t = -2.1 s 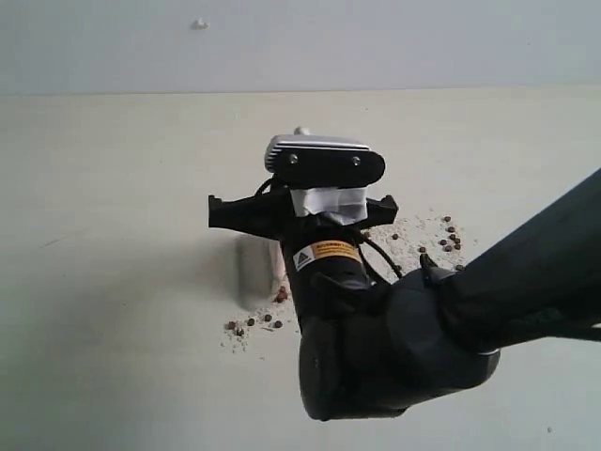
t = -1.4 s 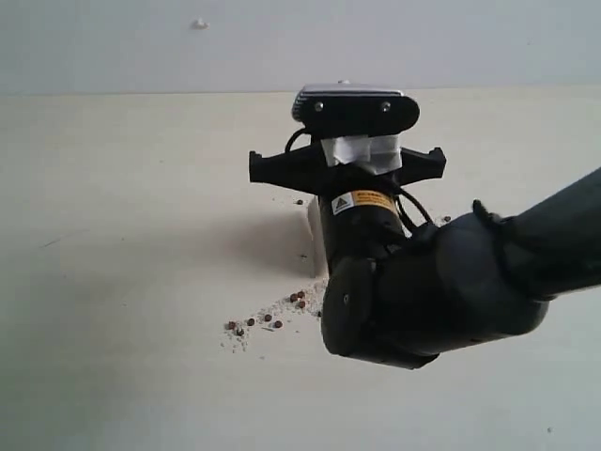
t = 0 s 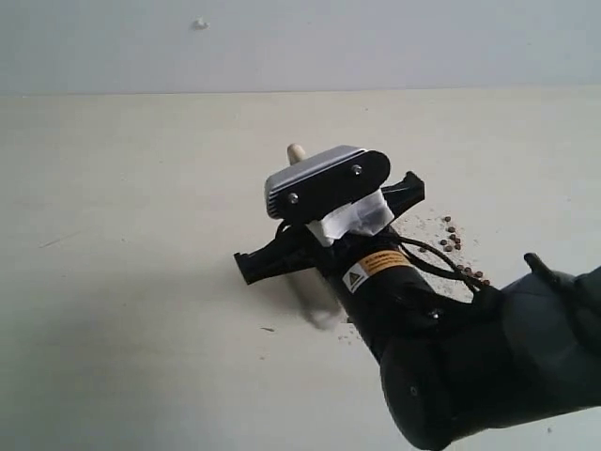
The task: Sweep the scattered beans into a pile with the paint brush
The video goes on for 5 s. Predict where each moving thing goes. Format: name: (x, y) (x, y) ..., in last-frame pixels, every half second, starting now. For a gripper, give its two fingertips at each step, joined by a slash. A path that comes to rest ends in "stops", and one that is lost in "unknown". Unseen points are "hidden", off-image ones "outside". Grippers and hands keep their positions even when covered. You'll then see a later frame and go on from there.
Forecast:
wooden paint brush: (315, 252) (351, 230) (375, 181) (470, 208) (523, 228) (522, 247) (478, 254) (450, 239) (490, 203) (532, 183) (482, 188)
robot's right gripper: (287, 182)/(299, 177) (326, 157)/(337, 152) (347, 82)/(361, 79) (491, 124)/(507, 123) (521, 136)/(538, 134) (518, 161)/(534, 160) (470, 170)/(484, 171) (455, 164)/(468, 165) (502, 105)/(518, 104) (555, 90)/(571, 88) (460, 109)/(473, 107)

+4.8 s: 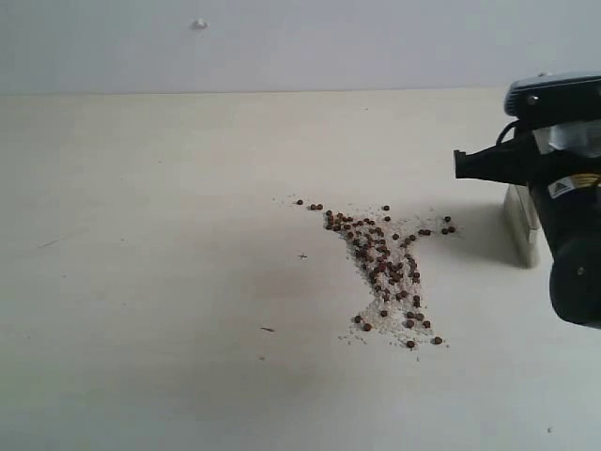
wooden paint brush: (528, 193) (432, 183) (418, 174) (433, 163) (387, 268) (401, 294) (409, 220) (350, 138) (303, 144) (324, 163) (365, 170)
robot's right gripper: (521, 108)/(535, 106) (423, 104)/(435, 104) (424, 96)/(435, 97) (474, 59)/(485, 62) (403, 166)/(412, 167) (419, 198)/(429, 198) (441, 138)/(451, 139) (406, 49)/(413, 56) (347, 69)/(355, 75) (360, 98)/(369, 104) (432, 109)/(443, 113)

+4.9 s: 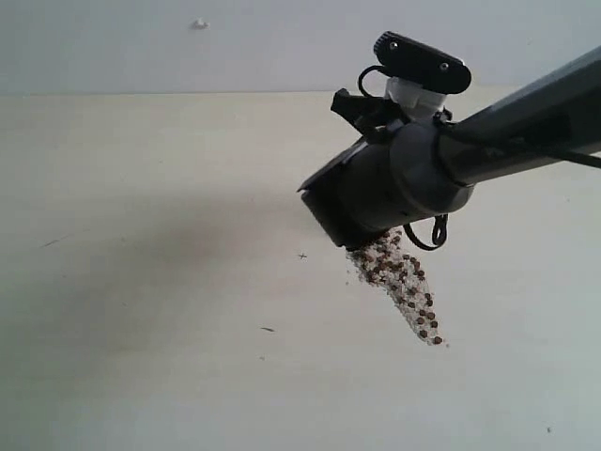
wooden paint brush: (362, 169) (377, 173) (362, 156) (344, 180) (362, 195) (366, 150) (441, 120) (489, 110) (519, 113) (511, 120) (445, 134)
robot's right gripper: (426, 106)/(436, 111) (441, 111)/(452, 116) (422, 91)/(430, 99) (402, 127)/(410, 134) (421, 119)/(432, 124) (421, 71)/(433, 76) outside (428, 28)/(440, 19) (555, 18)/(569, 16) outside (404, 57)/(411, 51)

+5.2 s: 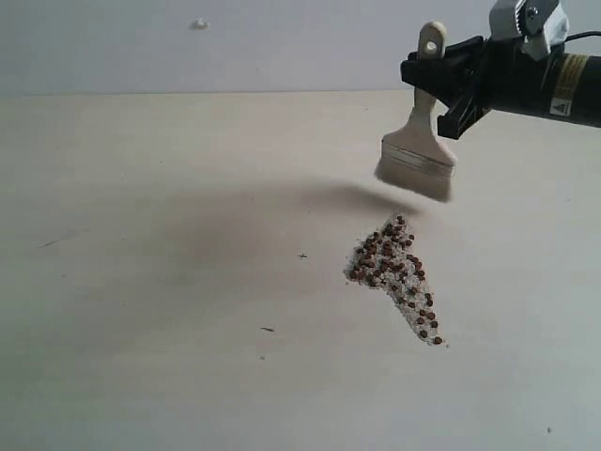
wooden paint brush: (419, 139) (404, 162) (392, 186) (402, 159) (412, 155) (422, 245) (427, 308) (410, 261) (409, 238) (380, 233) (343, 232)
brown beans mixed with white grains: (396, 273) (396, 273) (397, 281) (397, 281) (397, 281) (397, 281) (397, 279) (397, 270) (399, 261) stops
robot's right gripper: (399, 71)/(405, 64) (390, 93)/(395, 88) (379, 117)/(382, 114) (387, 93)/(391, 87) (405, 59)/(408, 52) (419, 115)/(422, 108) (385, 256)/(384, 245) (374, 202)/(376, 192) (382, 168)/(387, 159) (386, 108)/(391, 103) (313, 136)/(320, 136)

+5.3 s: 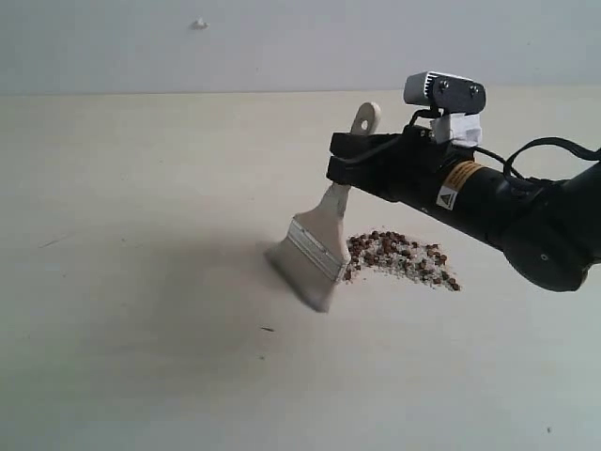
wooden paint brush: (321, 231) (352, 209) (374, 163) (515, 195) (511, 221) (503, 224) (494, 213) (481, 188) (393, 178) (388, 200) (382, 200)
robot's right gripper: (332, 144)/(340, 144) (364, 125)/(373, 123) (377, 69)/(388, 68) (564, 97)/(578, 100) (553, 133)/(567, 134) (525, 145)/(537, 148) (522, 139)/(532, 144) (538, 95)/(549, 99) (422, 94)/(430, 98) (409, 129)/(419, 131) (414, 121)/(425, 123)

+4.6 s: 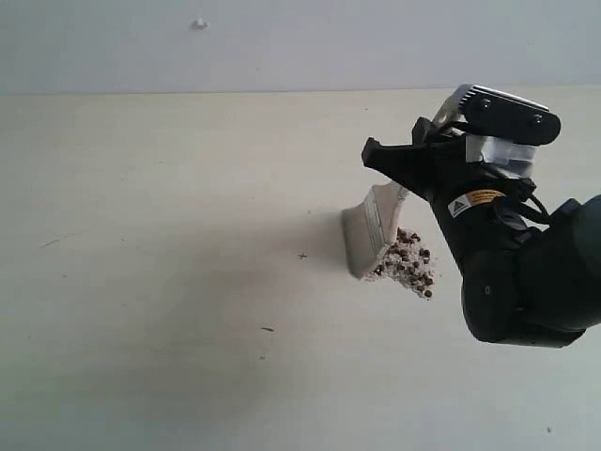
wooden paint brush: (387, 205) (381, 199) (372, 171) (372, 231) (389, 236) (414, 214) (461, 205) (497, 225) (533, 244) (560, 251) hidden
robot's right gripper: (416, 128)/(427, 131) (406, 115)/(417, 117) (378, 74)/(391, 72) (355, 154)/(365, 150) (375, 146)/(386, 142) (384, 104)/(396, 99) (474, 106)/(488, 99) (559, 139)/(574, 137) (560, 140)/(575, 138) (560, 140)/(575, 138) (598, 106)/outside

